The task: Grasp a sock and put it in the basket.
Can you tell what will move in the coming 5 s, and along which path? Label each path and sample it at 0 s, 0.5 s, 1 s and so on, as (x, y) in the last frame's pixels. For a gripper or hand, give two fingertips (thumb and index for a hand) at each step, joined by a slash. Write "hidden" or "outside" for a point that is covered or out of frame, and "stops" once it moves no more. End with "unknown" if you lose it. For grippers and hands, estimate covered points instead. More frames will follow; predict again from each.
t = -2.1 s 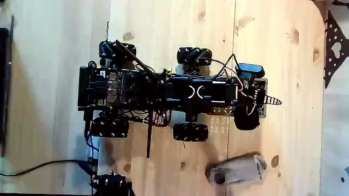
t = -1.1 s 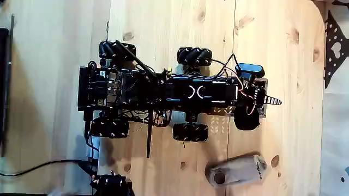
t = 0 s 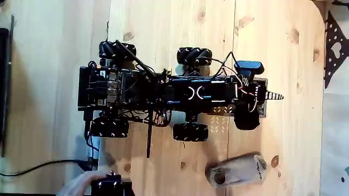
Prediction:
white ankle sock: (237, 170) (237, 170) (237, 170) (237, 170) (237, 170) (237, 170) (237, 170) (237, 170) (238, 170) (238, 169) (248, 167)
human hand: (83, 194)/(107, 174) (88, 195)/(104, 186) outside outside outside outside outside outside outside outside outside
gripper: (258, 96)/(236, 93) (283, 93)/(261, 86) (313, 119)/(294, 104) (315, 151)/(301, 131) (297, 173)/(288, 152) (277, 177)/(269, 157) (261, 176)/(252, 158) (252, 174)/(241, 157) (250, 171)/(241, 158) (254, 175)/(254, 175) (263, 169)/(263, 169)

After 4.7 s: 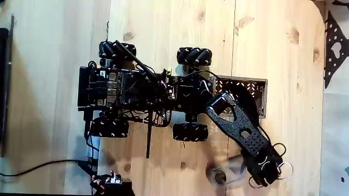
white ankle sock: (238, 169) (254, 166) (264, 162) (261, 140) (256, 120) (254, 110) (259, 101) (261, 98) (261, 97) stops
gripper: (254, 172)/(254, 172) (269, 172)/(268, 172) (282, 165)/(282, 164) (274, 140)/(274, 139) (270, 112)/(270, 112) (261, 97)/(261, 96) (265, 95)/(243, 87) (261, 95)/(230, 86) (269, 89)/(241, 79) (277, 84)/(258, 78) (286, 88)/(282, 87)

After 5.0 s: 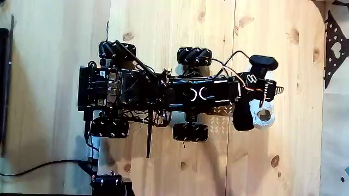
gripper: (286, 88)/(282, 87) (277, 96)/(275, 96) (257, 102)/(256, 102) stops

